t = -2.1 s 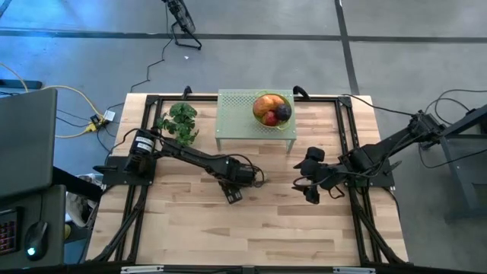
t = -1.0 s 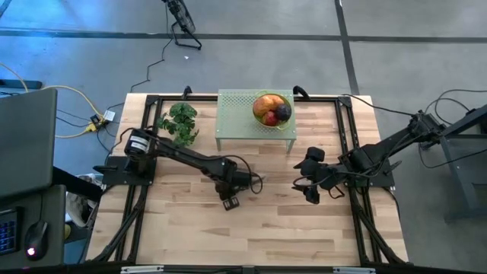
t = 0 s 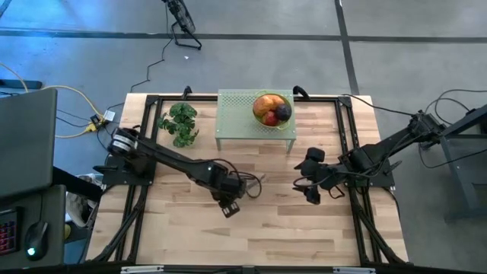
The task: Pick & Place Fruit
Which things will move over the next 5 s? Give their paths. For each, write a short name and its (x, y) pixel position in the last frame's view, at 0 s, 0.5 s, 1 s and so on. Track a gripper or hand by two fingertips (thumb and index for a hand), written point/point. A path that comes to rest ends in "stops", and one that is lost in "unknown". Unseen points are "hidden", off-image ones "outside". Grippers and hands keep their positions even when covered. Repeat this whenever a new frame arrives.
black-handled knife: (247, 188) (243, 176) (238, 147) (234, 131) (231, 120) (227, 110) (227, 107) (229, 110) (231, 111) stops
robot's left gripper: (228, 201)/(229, 204) (226, 190)/(228, 193) (228, 167)/(230, 169) (228, 146)/(231, 147) (226, 137)/(229, 137) (225, 121)/(227, 121) (224, 123)/(227, 123) (227, 126)/(229, 126) (227, 126)/(230, 126) (228, 127)/(231, 127) (228, 128)/(233, 128)

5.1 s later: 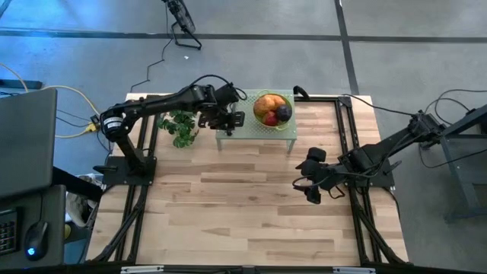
robot's left gripper: (228, 129)/(234, 129) (228, 127)/(235, 127) (221, 114)/(227, 117) (215, 122)/(217, 125) (211, 139)/(211, 139) (197, 147)/(197, 147) (187, 153)/(187, 153) (186, 158)/(186, 158) (191, 159)/(191, 159) (193, 157)/(193, 157) (194, 154)/(194, 154)
robot's right gripper: (294, 187)/(296, 169) (294, 187)/(296, 169) (295, 187)/(296, 168) (296, 176)/(299, 157) (305, 157)/(311, 139) (306, 157)/(312, 142) (308, 166)/(309, 149) (304, 161)/(306, 145) (302, 157)/(306, 142) (305, 154)/(308, 139) (304, 153)/(307, 138)

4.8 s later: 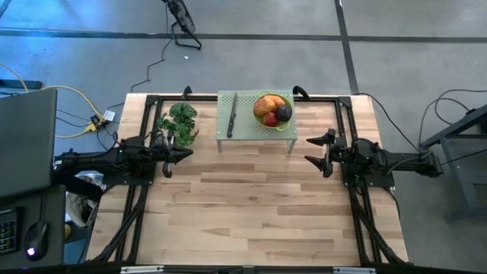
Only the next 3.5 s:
human hand: outside outside outside outside (2, 261)/(11, 244) (19, 249)/(29, 232) stops

